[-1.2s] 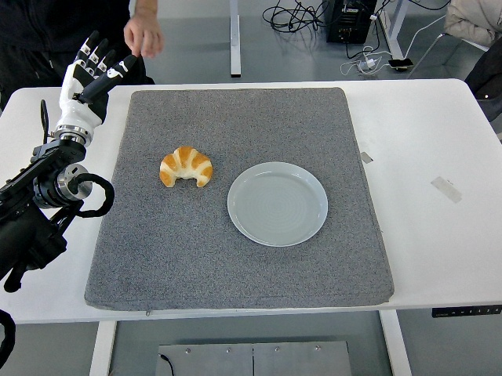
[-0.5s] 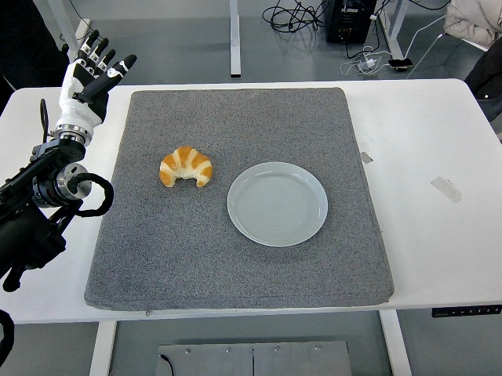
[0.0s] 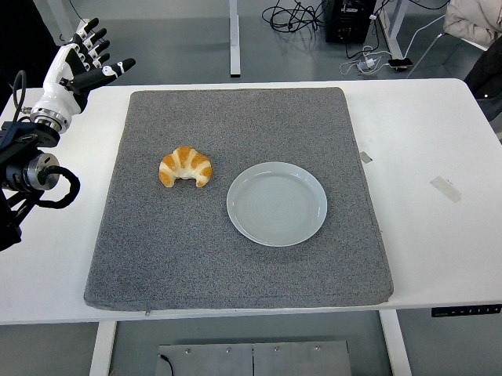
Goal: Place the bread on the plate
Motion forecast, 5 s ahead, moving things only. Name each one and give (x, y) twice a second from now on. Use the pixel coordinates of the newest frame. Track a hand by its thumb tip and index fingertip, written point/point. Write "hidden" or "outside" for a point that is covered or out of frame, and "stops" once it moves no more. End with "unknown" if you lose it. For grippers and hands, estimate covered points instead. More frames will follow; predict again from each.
croissant: (186, 165) (186, 165) (186, 165) (186, 165) (186, 165) (186, 165) (186, 165) (186, 165) (186, 165) (185, 160) (206, 143)
black and white robot hand: (133, 61)/(96, 20) (161, 88)/(149, 29) (173, 134)/(185, 82) (168, 169)/(189, 123) (179, 182)/(201, 135) (183, 178)/(204, 128) (192, 184)/(212, 135) (192, 184)/(212, 140) (194, 180)/(211, 149) (192, 175)/(208, 152) (211, 157)/(229, 136)

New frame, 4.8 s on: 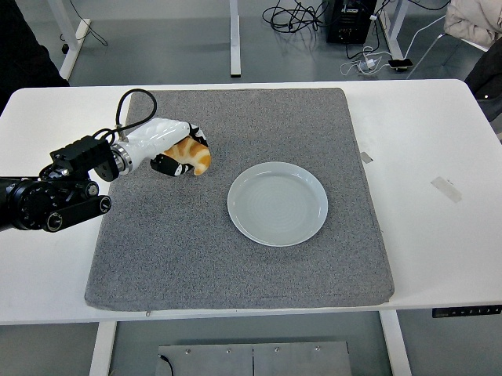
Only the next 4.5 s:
croissant: (186, 153) (237, 128) (283, 163) (281, 186) (276, 199) stops
black and white robot hand: (192, 167)/(208, 146) (242, 142)/(261, 121) (286, 177)/(309, 159) (284, 199)/(306, 182) (279, 211)/(301, 193) (280, 214)/(307, 187) (283, 181)/(308, 130) (242, 98)/(236, 39) (150, 60)/(116, 18) (104, 65)/(67, 40)

